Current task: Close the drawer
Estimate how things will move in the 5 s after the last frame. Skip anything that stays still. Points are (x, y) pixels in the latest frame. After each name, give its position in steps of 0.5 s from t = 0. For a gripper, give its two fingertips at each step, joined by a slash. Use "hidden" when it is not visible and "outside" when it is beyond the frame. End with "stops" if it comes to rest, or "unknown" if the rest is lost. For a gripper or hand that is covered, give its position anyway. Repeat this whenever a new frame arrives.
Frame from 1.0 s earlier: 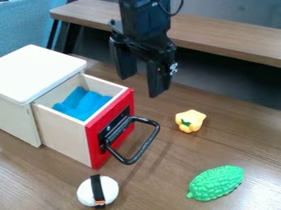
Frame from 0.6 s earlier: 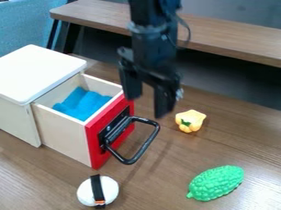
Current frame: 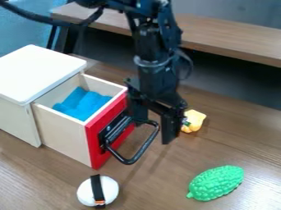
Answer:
wooden drawer with red front: (88, 119) (88, 119) (85, 119) (78, 117) (70, 115) (64, 112) (54, 107) (49, 104) (41, 100) (38, 99) (38, 99)
black robot gripper: (140, 124)/(169, 141) (122, 127)/(150, 143) (111, 130)/(138, 145) (103, 129)/(130, 143) (94, 125)/(121, 139) (88, 120)/(115, 134) (80, 114)/(107, 128) (75, 110)/(102, 123) (64, 107)/(90, 120) (58, 106)/(84, 119) (84, 114)/(112, 128)

